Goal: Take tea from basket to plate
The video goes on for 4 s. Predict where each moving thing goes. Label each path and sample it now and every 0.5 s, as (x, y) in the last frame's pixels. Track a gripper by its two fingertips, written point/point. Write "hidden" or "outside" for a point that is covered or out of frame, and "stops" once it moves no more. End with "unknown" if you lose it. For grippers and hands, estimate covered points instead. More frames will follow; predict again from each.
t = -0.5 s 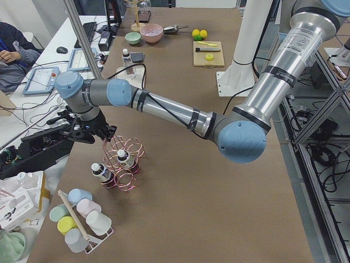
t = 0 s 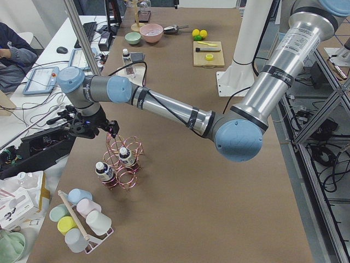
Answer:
black robot gripper: (113, 137)/(116, 133) (115, 149)/(117, 145) (116, 161)/(119, 157) (116, 172)/(119, 168) (113, 179)/(115, 176) (110, 187)/(111, 184) (116, 190)/(117, 186) (120, 193)/(121, 189) (123, 196)/(124, 192)

